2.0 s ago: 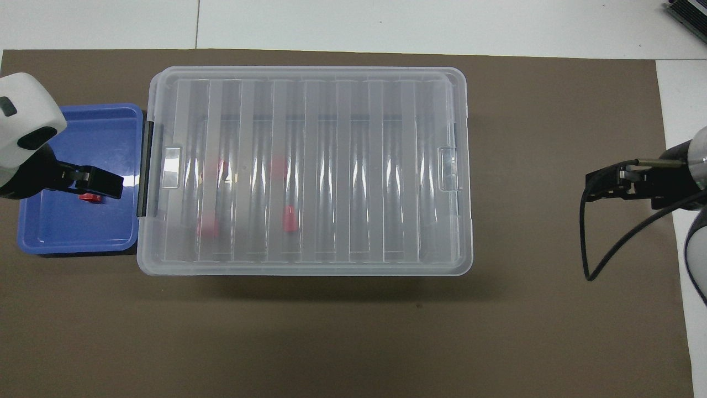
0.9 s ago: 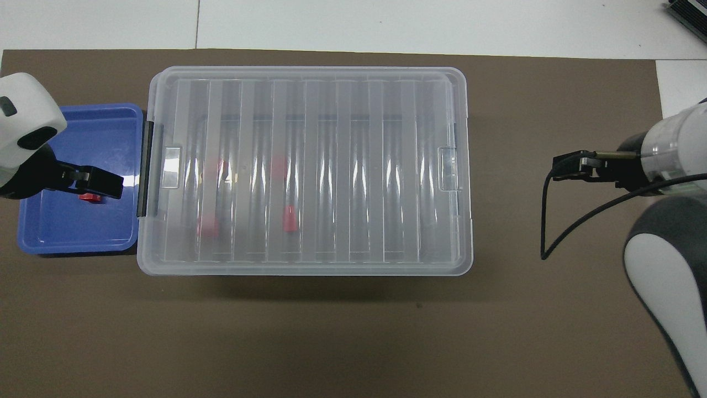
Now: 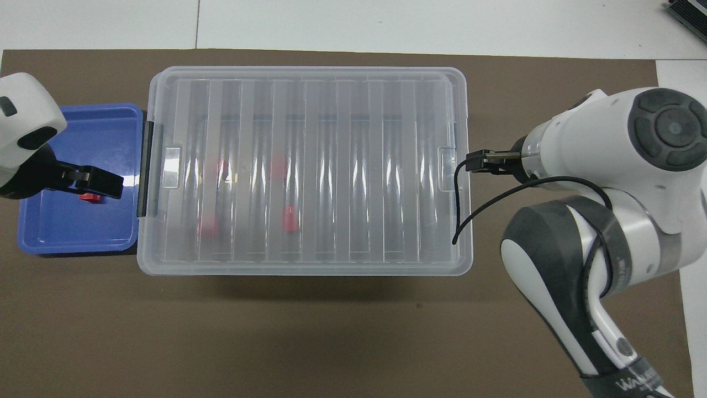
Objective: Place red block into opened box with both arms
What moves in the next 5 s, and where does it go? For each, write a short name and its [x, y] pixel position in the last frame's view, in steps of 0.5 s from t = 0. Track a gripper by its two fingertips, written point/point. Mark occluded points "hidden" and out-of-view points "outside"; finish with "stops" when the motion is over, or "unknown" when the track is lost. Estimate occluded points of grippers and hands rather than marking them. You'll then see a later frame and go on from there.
clear ribbed plastic lid: [307, 170] [307, 170] [307, 170] [312, 170] [328, 170] [370, 170] [388, 170] [414, 170] stops
robot's right gripper: [526, 169]/[476, 166] [504, 171]/[458, 170] [500, 186]/[456, 186] [506, 196]/[461, 196] [524, 198]/[479, 201] [566, 196]/[521, 203] [587, 193]/[542, 202] [609, 193]/[564, 202] [616, 193]/[570, 202] [626, 184]/[576, 192] [638, 196]/[584, 198]

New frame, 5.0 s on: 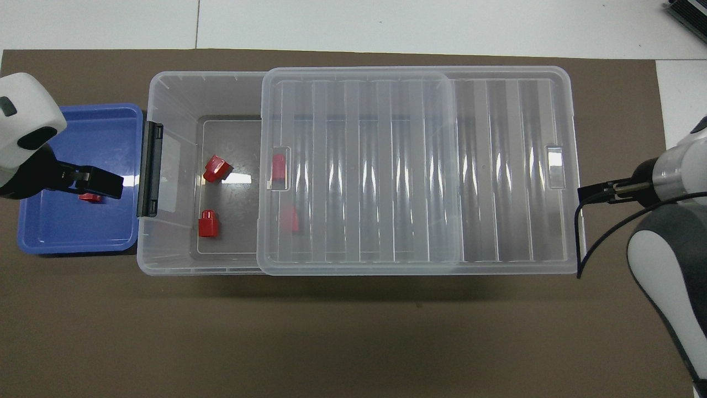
red block: [91, 189] [91, 189] [91, 189] [91, 189] [91, 189] [91, 189] [91, 191] [54, 177] [118, 172] [215, 185] [234, 195]
robot's left gripper: [113, 189]/[52, 182] [117, 194]/[56, 186] [114, 200]/[52, 194] [37, 179]/outside [85, 163]/[40, 158] [101, 185]/[61, 186] [99, 190]/[85, 190] [61, 169]/[42, 173] [185, 152]/[169, 162] [217, 173]/[204, 182] [238, 181]/[224, 190]
robot's right gripper: [638, 196]/[584, 198] [636, 186]/[576, 187] [623, 173]/[561, 172] [610, 182]/[550, 178] [613, 197]/[553, 193] [614, 199]/[554, 194] [616, 194]/[556, 189] [619, 192]/[558, 187] [627, 192]/[566, 187] stops

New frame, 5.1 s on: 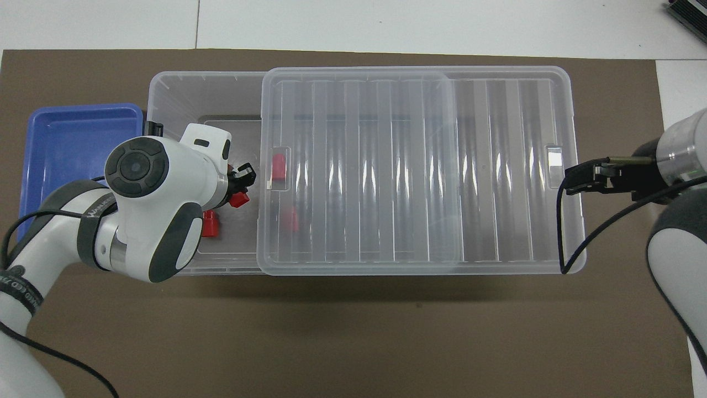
robot's left gripper: [239, 184]/[225, 192] [245, 196]/[233, 203] [248, 197]/[236, 203] [254, 195]/[224, 211] [204, 182]/[171, 198] [87, 184]/[55, 194] [32, 195]/outside [62, 171]/[2, 169] [66, 177]/[4, 173] [66, 179]/[5, 175] [56, 178]/outside
robot's right gripper: [629, 192]/[569, 187] [632, 192]/[571, 186] [632, 192]/[571, 186] [632, 192]/[571, 186] [632, 192]/[571, 186] [632, 192]/[571, 186] [632, 192]/[571, 186] [635, 192]/[577, 186] [629, 178]/[614, 175] [620, 175]/[619, 175] [596, 178]/[596, 178]

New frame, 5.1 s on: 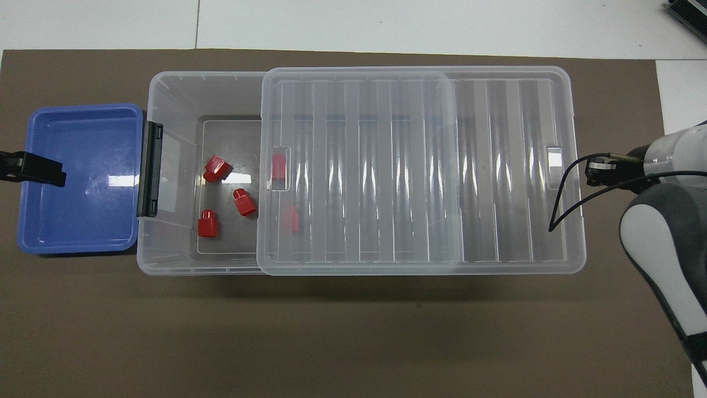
clear ribbed plastic lid: [420, 170] [410, 171] [367, 171] [322, 171] [304, 171] stops
robot's right gripper: [589, 179]/[588, 179] [566, 187]/[566, 186] [522, 191]/[522, 191] [481, 206]/[480, 206] [464, 207]/[464, 207] [467, 205]/[466, 205] [543, 205]/[508, 202] [619, 196]/[563, 186] [657, 176]/[595, 164] [665, 191]/[602, 182] [666, 192]/[603, 182]

